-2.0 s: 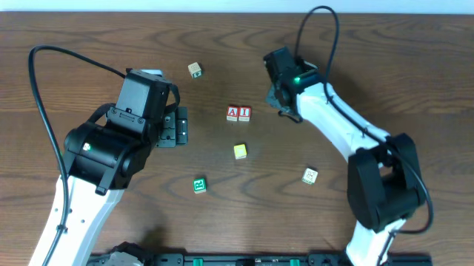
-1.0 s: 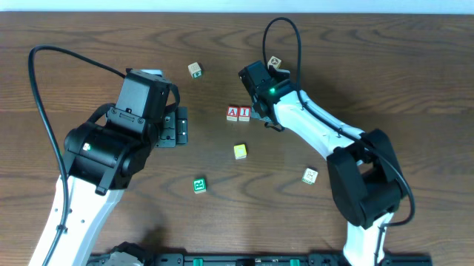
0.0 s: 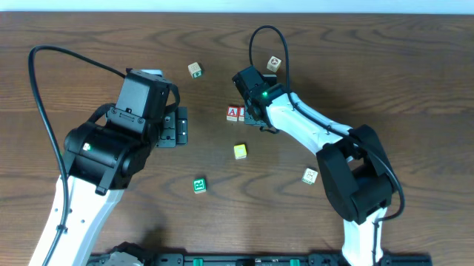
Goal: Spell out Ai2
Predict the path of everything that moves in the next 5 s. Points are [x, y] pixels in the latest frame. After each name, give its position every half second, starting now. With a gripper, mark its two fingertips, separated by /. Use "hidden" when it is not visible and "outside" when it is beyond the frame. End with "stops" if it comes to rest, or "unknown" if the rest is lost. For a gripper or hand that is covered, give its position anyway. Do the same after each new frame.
robot's right gripper: [261, 115]/[269, 115] [258, 116]/[267, 117] [257, 116]/[268, 116] [256, 113]/[268, 113] [271, 106]/[284, 106] [277, 122]/[290, 123] [274, 119]/[286, 121] [271, 117]/[282, 119] [268, 114]/[280, 116] [266, 114]/[278, 116] [264, 112]/[276, 115]

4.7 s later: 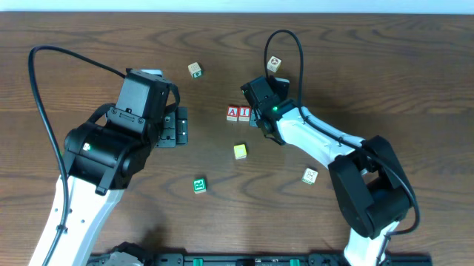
robot's right gripper: [265, 114]/[277, 116] [264, 112]/[276, 114] [270, 109]/[282, 112] [222, 114]/[234, 114] [212, 111]/[224, 113] [207, 111]/[219, 113] [207, 113]/[219, 114] [211, 113]/[222, 114] [211, 110]/[222, 111] [214, 110]/[225, 111] [216, 109]/[227, 111]

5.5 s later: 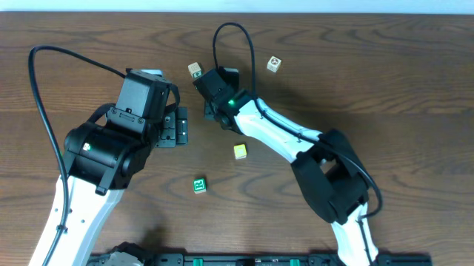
robot's left gripper: [133, 114]/[178, 117] [133, 114]/[178, 117] [133, 114]/[178, 117] [133, 114]/[178, 117] [133, 114]/[178, 117] [133, 114]/[178, 117] [133, 114]/[178, 117] [133, 114]/[178, 117] [130, 112]/[175, 114] [72, 95]/[132, 96] [93, 136]/[142, 135]
robot's right gripper: [218, 104]/[229, 105] [249, 51]/[293, 53] [350, 92]/[401, 100] [352, 146]/[396, 146] [337, 155]/[376, 156] [340, 156]/[378, 159] [348, 152]/[389, 156] stops

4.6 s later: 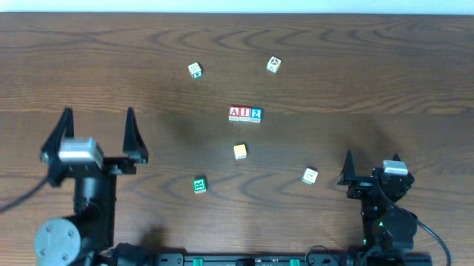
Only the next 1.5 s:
robot's left gripper: [70, 106]/[129, 107] [101, 140]/[147, 139] [118, 148]/[159, 151] [116, 148]/[157, 151]

